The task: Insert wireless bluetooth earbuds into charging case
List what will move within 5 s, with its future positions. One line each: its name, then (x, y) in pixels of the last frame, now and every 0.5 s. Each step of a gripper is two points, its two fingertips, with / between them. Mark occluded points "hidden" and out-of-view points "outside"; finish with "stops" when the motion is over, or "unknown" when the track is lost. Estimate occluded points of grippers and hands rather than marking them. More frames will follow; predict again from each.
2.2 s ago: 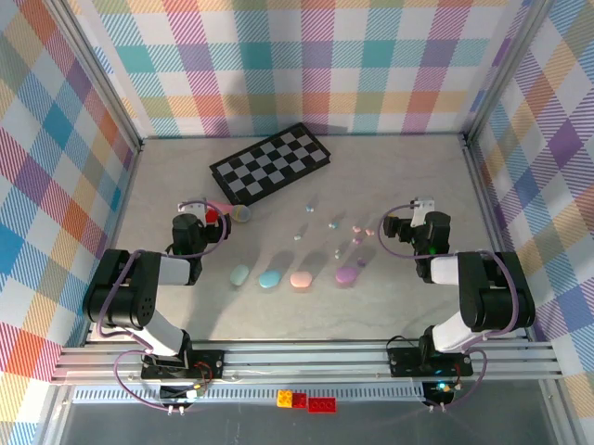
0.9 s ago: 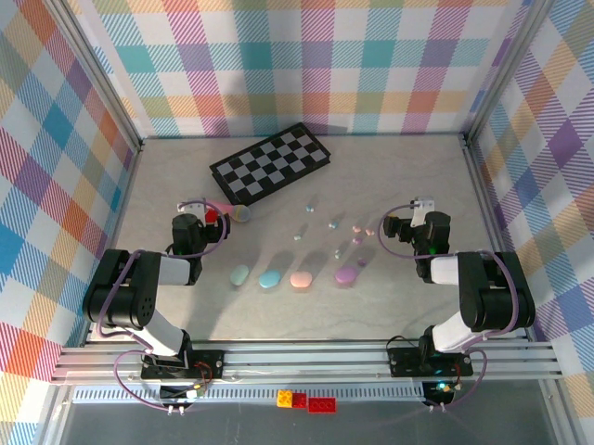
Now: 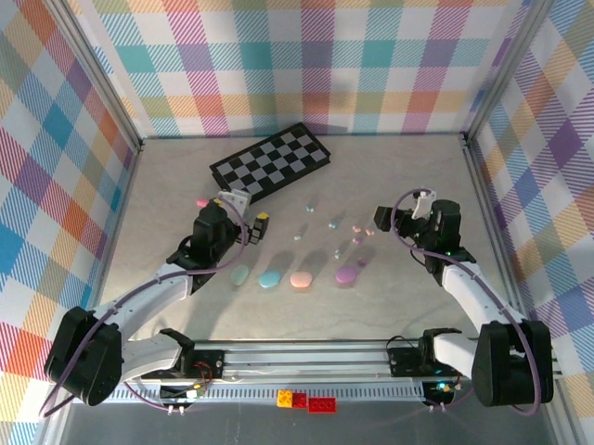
pink charging case: (301, 279) (301, 279) (301, 279) (301, 279) (301, 279) hidden hidden hidden (332, 248) (339, 231) (339, 228)
robot's left gripper: (231, 201)/(263, 215) (289, 246)/(304, 277) (301, 267)/(306, 292) (299, 268)/(302, 290) (300, 275)/(301, 288) (315, 254)/(317, 267) (328, 249)/(330, 262) (330, 249)/(332, 263) (331, 241)/(335, 265) (321, 232)/(334, 264) (334, 226)/(344, 256)
robot's right gripper: (384, 206)/(412, 209) (377, 226)/(400, 233) (375, 229)/(396, 236) (375, 232)/(396, 240) (375, 235)/(396, 244) (363, 241)/(376, 252) (340, 248)/(347, 254) (332, 246)/(339, 252) (333, 246)/(337, 249) (345, 223)/(346, 227) (346, 213)/(345, 217)

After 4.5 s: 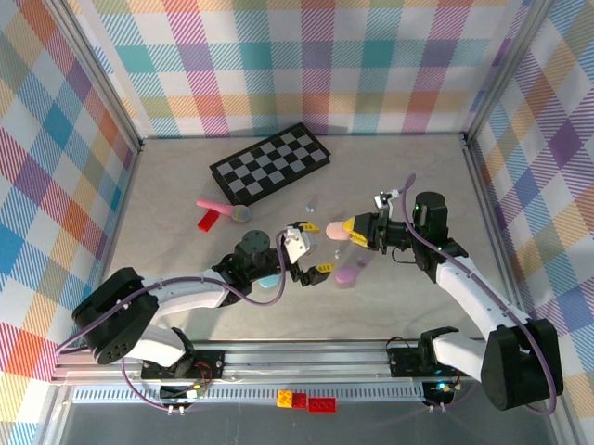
pink charging case: (339, 231) (339, 228) (339, 225) (338, 226) (338, 226) (338, 227) (338, 227) (339, 227) (333, 230) (328, 233) (323, 236)
robot's left gripper: (321, 232)/(334, 264) (334, 226)/(344, 256) (336, 222)/(343, 243) (339, 218)/(345, 239) (341, 219)/(347, 240) (342, 221)/(346, 239) (342, 221)/(347, 239) (343, 224)/(346, 239) (342, 225)/(346, 238) (327, 234)/(331, 246) (325, 234)/(328, 246)
robot's right gripper: (345, 223)/(346, 226) (346, 213)/(345, 217) (348, 214)/(346, 218) (347, 215)/(346, 220) (347, 215)/(346, 220) (347, 215)/(346, 220) (348, 215)/(347, 220) (347, 216)/(346, 221) (349, 208)/(349, 224) (348, 211)/(366, 210) (328, 241)/(346, 223)

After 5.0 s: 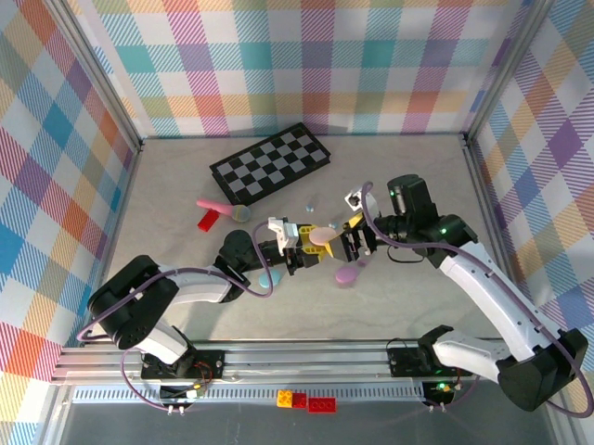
pink charging case: (323, 236) (322, 236) (320, 236) (315, 232) (308, 229) (302, 229) (287, 228) (270, 226) stops
robot's left gripper: (325, 234)/(328, 246) (325, 235)/(328, 246) (325, 236)/(328, 248) (321, 233)/(324, 245) (309, 229)/(313, 241) (307, 231)/(311, 243) (291, 226)/(295, 237) (271, 228)/(277, 238) stops
robot's right gripper: (328, 241)/(346, 223) (324, 241)/(344, 220) (325, 234)/(347, 210) (323, 223)/(347, 204) (369, 207)/(393, 210) (366, 224)/(384, 232) (370, 225)/(385, 219) (371, 225)/(380, 218) (369, 228)/(377, 221) (370, 229)/(376, 224) (367, 228)/(371, 225)

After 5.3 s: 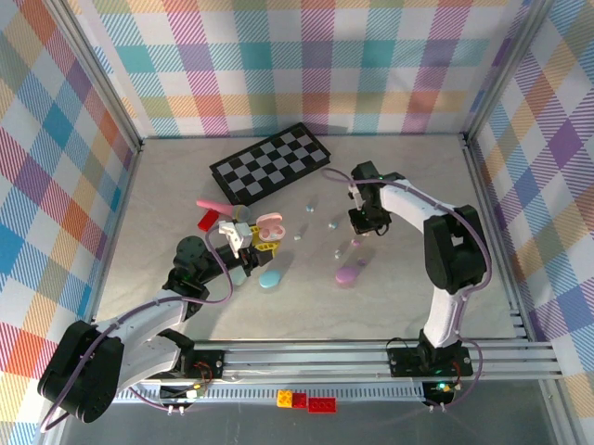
pink charging case: (271, 228) (278, 225) (288, 218) (299, 214) (309, 210) stops
pink earbud: (366, 233) (356, 224) (344, 216) (328, 215) (314, 214) (309, 214) stops
robot's left gripper: (273, 230)/(278, 240) (280, 228)/(286, 239) (292, 221)/(297, 231) (305, 218)/(310, 228) (312, 212)/(317, 222) stops
robot's right gripper: (365, 227)/(371, 225) (357, 216)/(362, 217) (347, 206)/(350, 208) (332, 204)/(334, 206) (315, 202)/(318, 203) (310, 204)/(313, 204) (308, 204)/(312, 204) (308, 201)/(313, 201) (311, 202)/(316, 202) (311, 201)/(320, 200) (342, 205)/(355, 204)

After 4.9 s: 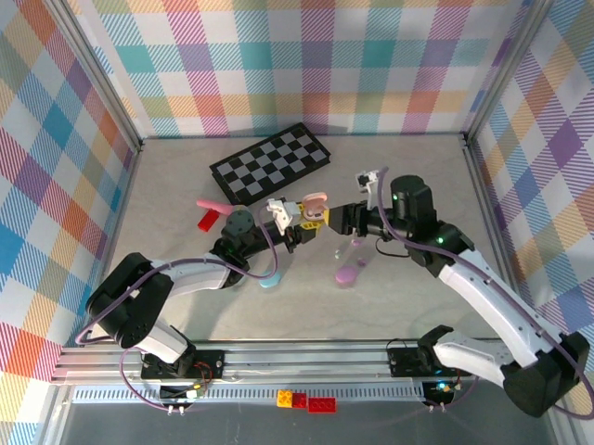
pink charging case: (315, 207) (309, 215) (307, 216) stops
pink earbud: (310, 211) (304, 220) (303, 220) stops
pink earbud: hidden (355, 226) (355, 226) (355, 226) (351, 223) (351, 222) (350, 222) (349, 223) (344, 228) (342, 233) (340, 236)
robot's left gripper: (317, 210)/(322, 220) (310, 217)/(316, 228) (308, 217)/(314, 228) (307, 218)/(313, 229) stops
robot's right gripper: (330, 207)/(343, 204) (370, 215)/(382, 222) (360, 225)/(367, 233) (356, 221)/(362, 229) (353, 212)/(359, 218) (354, 218)/(361, 223) (351, 215)/(358, 220) (352, 218)/(356, 220) (349, 222)/(353, 224) (343, 227)/(349, 229) (342, 231)/(348, 233)

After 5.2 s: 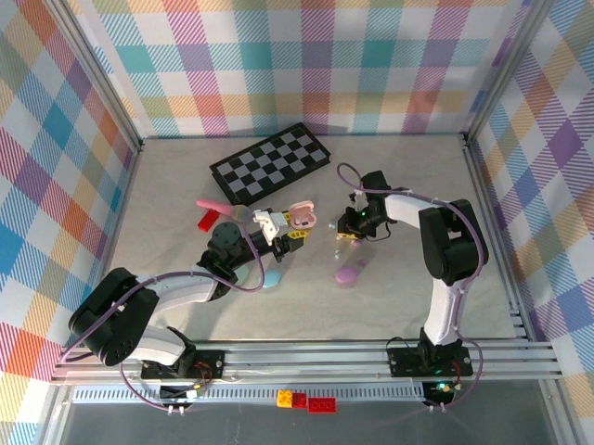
pink earbud: (340, 236) (338, 233) (335, 229) (329, 223) hidden hidden hidden hidden hidden (308, 221) (309, 220)
robot's right gripper: (342, 232)/(346, 233) (346, 231)/(350, 232) (342, 218)/(346, 218) (331, 211)/(336, 210) (318, 208)/(323, 206) (315, 211)/(320, 209) stops

